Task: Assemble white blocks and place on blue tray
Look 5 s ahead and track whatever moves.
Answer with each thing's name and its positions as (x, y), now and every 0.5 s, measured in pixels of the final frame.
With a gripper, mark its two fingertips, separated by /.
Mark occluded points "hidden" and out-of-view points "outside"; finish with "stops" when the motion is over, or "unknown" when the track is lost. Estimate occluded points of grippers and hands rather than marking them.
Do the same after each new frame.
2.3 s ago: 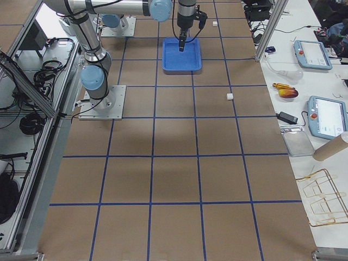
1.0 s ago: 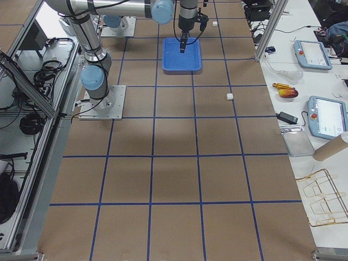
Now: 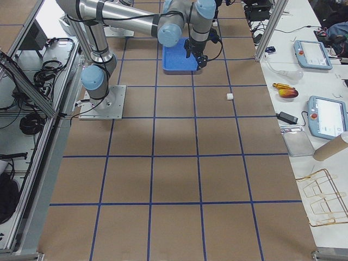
small white block: (215, 23) (215, 23) (214, 24) (213, 25) (211, 26) (202, 31) (192, 40) (185, 50) (182, 53) (179, 54) (179, 54)
robot's left gripper: (213, 16)/(214, 23) (214, 20)/(216, 27) (215, 24)/(216, 28) (216, 23)/(216, 25) (215, 23)/(215, 26) (202, 31)/(202, 33) (192, 38)/(192, 41) (186, 50)/(186, 53) (183, 53)/(183, 56) (180, 53)/(181, 56) (180, 53)/(180, 57)
robot's right gripper: (188, 58)/(198, 70) (191, 71)/(205, 79) (201, 82)/(216, 88) (206, 86)/(221, 90) (218, 92)/(234, 93) (222, 97)/(236, 97) (222, 97)/(235, 96) (223, 96)/(236, 96) stops

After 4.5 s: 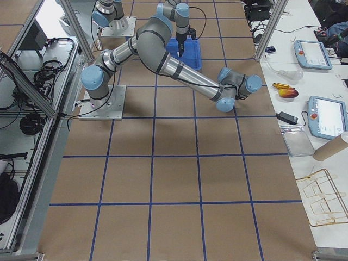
robot's left gripper: (180, 53)/(181, 56) (180, 53)/(180, 57) (180, 50)/(181, 57) (180, 43)/(183, 50) (179, 40)/(182, 45) (178, 41)/(180, 46) (178, 45)/(179, 47) (179, 46)/(179, 46) (178, 49)/(178, 49) (179, 50)/(179, 50) (179, 51)/(179, 51)
robot's right gripper: (224, 98)/(236, 97) (224, 98)/(235, 97) (227, 97)/(233, 97) (227, 95)/(233, 95) (223, 80)/(228, 81) (209, 67)/(214, 68) (194, 61)/(199, 61) (185, 58)/(190, 58) (182, 57)/(187, 57) stops

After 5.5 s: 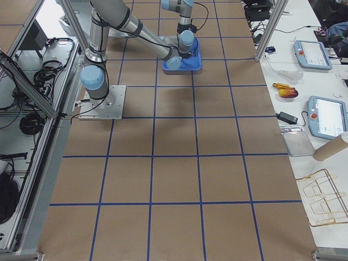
robot's right gripper: (177, 58)/(182, 58) (177, 58)/(181, 59) (176, 59)/(181, 59) (176, 59)/(181, 60) (174, 56)/(186, 59) (176, 49)/(187, 56) (184, 45)/(192, 56) (193, 46)/(198, 59) (195, 44)/(199, 56) (196, 41)/(196, 54) (194, 41)/(191, 52)

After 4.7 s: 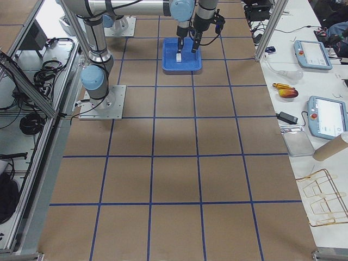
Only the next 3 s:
robot's left gripper: (179, 54)/(179, 54) (181, 52)/(181, 52) (185, 44)/(185, 44) (186, 28)/(186, 28) (185, 10)/(185, 12) outside outside
robot's right gripper: (196, 41)/(193, 53) (193, 40)/(190, 51) (191, 35)/(188, 45) (187, 35)/(185, 45) (187, 34)/(185, 45) (186, 34)/(184, 45) (183, 36)/(182, 46)

